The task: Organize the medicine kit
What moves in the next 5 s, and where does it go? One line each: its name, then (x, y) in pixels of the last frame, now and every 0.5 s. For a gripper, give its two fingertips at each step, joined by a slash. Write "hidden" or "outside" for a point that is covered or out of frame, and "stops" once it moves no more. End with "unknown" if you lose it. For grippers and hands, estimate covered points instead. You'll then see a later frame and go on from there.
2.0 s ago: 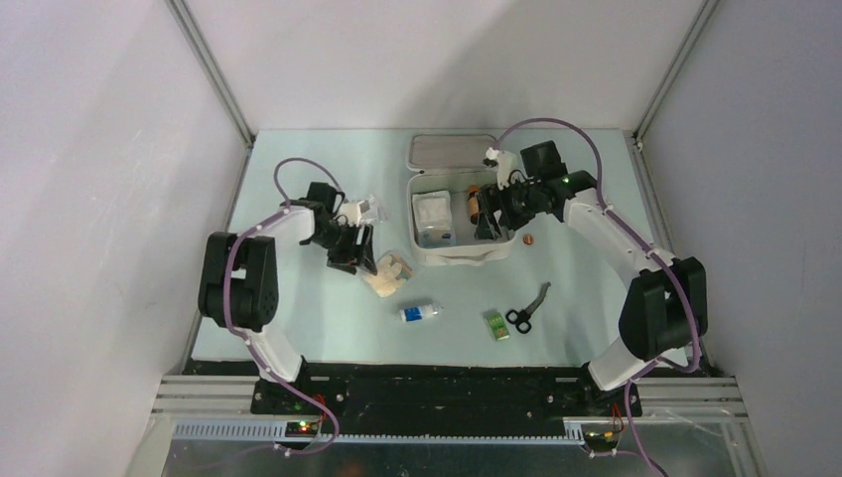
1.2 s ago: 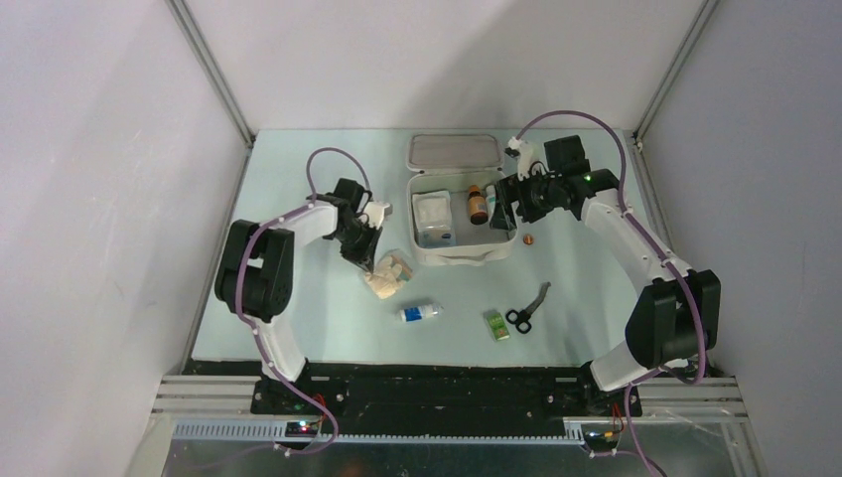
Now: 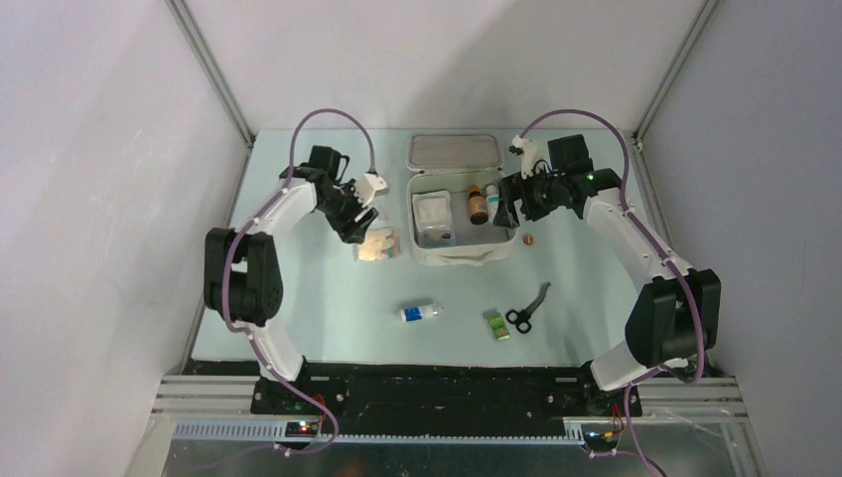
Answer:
bag of beige gloves: (378, 245) (378, 245) (378, 245) (378, 245) (378, 245) (378, 241) (378, 235) (370, 204) (433, 213) (439, 230) (436, 235)
robot's left gripper: (352, 223)/(363, 241) (375, 240)/(376, 252) (378, 244)/(378, 244) (375, 217)/(380, 244) (366, 228)/(366, 255) (369, 228)/(367, 249) (369, 232)/(368, 239) (359, 209)/(359, 212) (432, 210)/(432, 213) (426, 238)/(426, 242) (425, 224)/(428, 245)
robot's right gripper: (495, 222)/(520, 211) (499, 222)/(524, 211) (505, 224)/(531, 213) (504, 223)/(530, 213) (504, 223)/(530, 213) (503, 223)/(529, 214) (502, 224)/(528, 216) (506, 222)/(533, 214) (516, 214)/(545, 209) (525, 206)/(553, 207) (527, 206)/(555, 206)

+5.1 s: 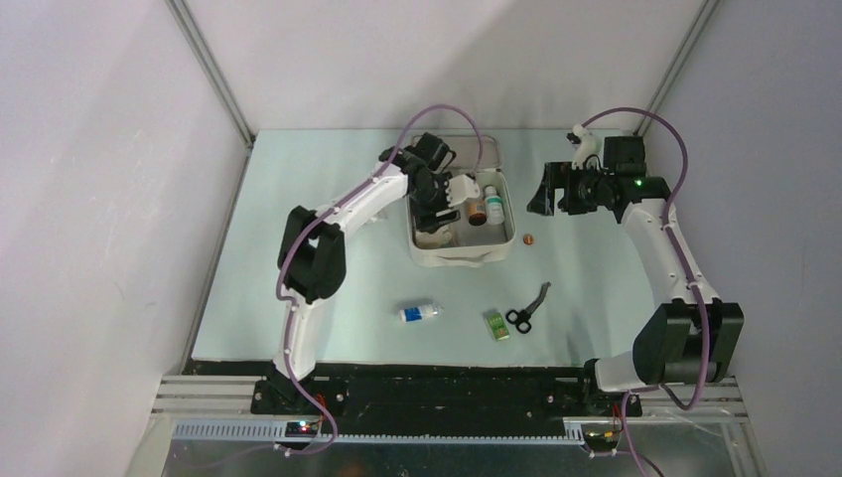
white bottle with blue label: (420, 312) (420, 312) (420, 312) (420, 312) (430, 290) (479, 227) (490, 219) (485, 232) stops
robot's left gripper: (429, 208)/(433, 231) (360, 176)/(392, 195) (302, 238)/(338, 236) (306, 258)/(340, 258) (310, 246)/(343, 246) (329, 230)/(356, 234) (319, 227)/(349, 238) (310, 224)/(343, 234) (315, 204)/(348, 205) (329, 203)/(351, 196) (334, 206)/(347, 201)
robot's right gripper: (528, 207)/(556, 205) (468, 257)/(476, 225) (446, 309)/(439, 283) (424, 324)/(417, 305) (431, 314)/(428, 306) (481, 215)/(481, 206) (489, 224)/(488, 216) (487, 246)/(483, 233) (494, 244)/(489, 223) (499, 200)/(506, 181) (501, 210)/(511, 193)

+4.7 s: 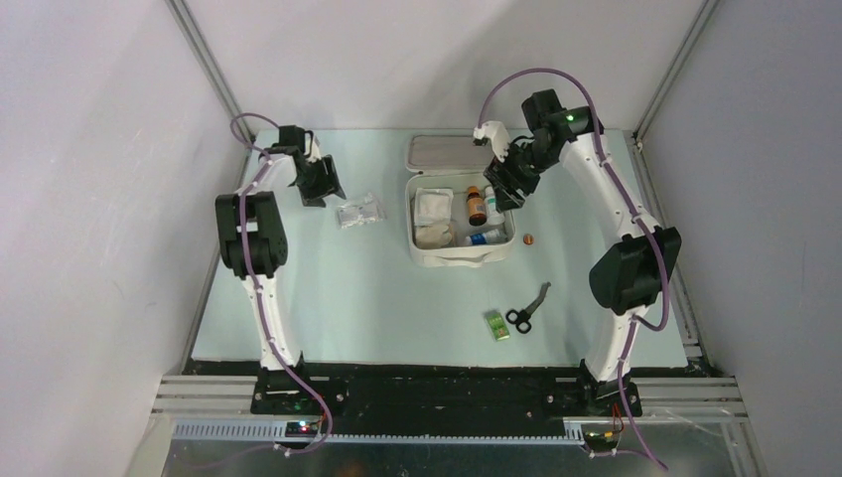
clear plastic packet: (360, 212) (362, 212) (370, 201) (399, 162) (465, 186) (455, 220) (442, 233) stops
robot's left gripper: (328, 204)/(345, 197) (342, 206)/(346, 204) (351, 193)/(351, 193) (385, 144)/(385, 144) (461, 166)/(461, 166) (446, 225)/(446, 225) (426, 221)/(426, 221) (419, 191)/(438, 191) (342, 122)/(382, 121) (317, 153)/(357, 151) (311, 153)/(349, 148)
robot's right gripper: (499, 210)/(508, 192) (501, 211)/(511, 194) (503, 212)/(513, 196) (520, 185)/(536, 172) (539, 168)/(559, 157) (527, 171)/(546, 158) (530, 179)/(549, 166) (521, 230)/(548, 212) (492, 316)/(514, 304) (486, 337)/(512, 329) (488, 335)/(510, 327)

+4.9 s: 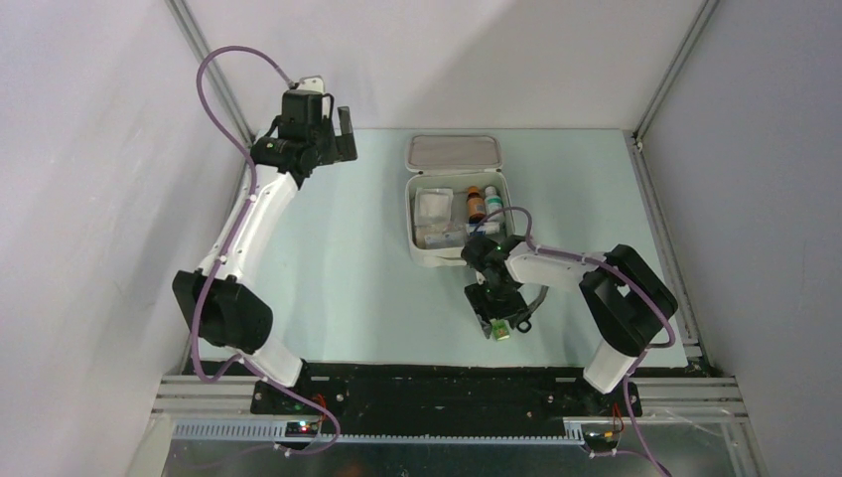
small green box: (497, 325) (497, 325) (504, 278) (507, 219) (496, 229) (493, 236) stops
robot's left gripper: (310, 153)/(349, 148) (313, 154)/(351, 148) (311, 147)/(350, 141) (306, 147)/(345, 143) (303, 152)/(343, 150) (322, 154)/(360, 155) (362, 170)/(386, 157) (399, 174)/(409, 152) (422, 158)/(426, 148) (420, 159)/(425, 149) (372, 154)/(391, 146)
robot's right gripper: (488, 335)/(510, 327) (492, 332)/(504, 326) (497, 278)/(509, 271) (499, 222)/(513, 216) (492, 226)/(506, 222) (513, 185)/(539, 179) (494, 175)/(516, 176) (503, 184)/(525, 185) (512, 190)/(535, 187) (511, 194)/(529, 185) (546, 277)/(546, 249)

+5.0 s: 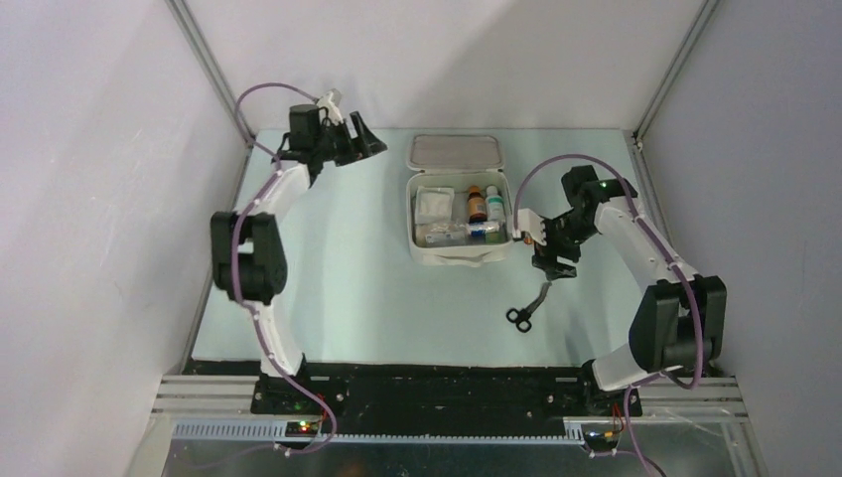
black-handled scissors: (528, 310) (528, 310) (528, 310) (528, 310) (525, 311) (511, 315) (503, 319) (496, 321) (496, 321) (492, 309) (492, 313)
robot's left gripper: (367, 154)/(387, 147) (351, 181)/(376, 187) (345, 183)/(371, 189) (345, 182)/(371, 188) (345, 182)/(371, 188) (346, 182)/(372, 188) (383, 211)/(404, 229) (407, 239)/(419, 266) (410, 249)/(420, 277) (407, 248)/(418, 275) (426, 250)/(433, 282)
robot's right gripper: (548, 278)/(545, 251) (553, 274)/(541, 257) (557, 288)/(545, 274) (548, 290)/(539, 281) (550, 291)/(545, 286) (534, 296)/(533, 295) (529, 313)/(529, 313) (524, 309)/(524, 309) (526, 325)/(523, 310) (518, 311)/(518, 311) (518, 317)/(518, 317)

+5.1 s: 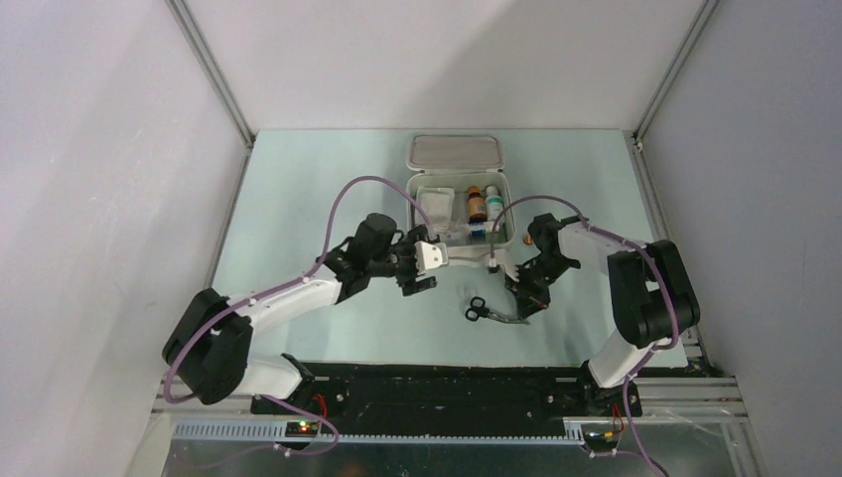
white bottle with blue label: (484, 231) (484, 231) (484, 231) (484, 231) (484, 231) (484, 231) (484, 231) (484, 231) (483, 232) (482, 234) (471, 247)
black-handled scissors: (493, 312) (490, 313) (487, 314) (487, 313) (486, 310) (481, 298) (470, 282) (433, 252) (396, 222) (364, 197) (364, 200)
robot's left gripper: (432, 250)/(437, 282) (450, 260)/(451, 292) (457, 284)/(462, 307) (470, 297)/(473, 311) (477, 306)/(477, 306) (477, 295)/(477, 296) (467, 279)/(467, 279) (432, 218)/(433, 219) (374, 192)/(374, 192) (355, 191)/(356, 191) (355, 204)/(356, 204)
robot's right gripper: (518, 318)/(518, 318) (514, 317)/(514, 317) (511, 320)/(511, 320) (511, 319)/(511, 319) (512, 322)/(512, 311) (504, 321)/(505, 307) (503, 302)/(506, 283) (488, 234)/(505, 204) (480, 244)/(481, 224) (483, 247)/(483, 247) (438, 278)/(442, 267)

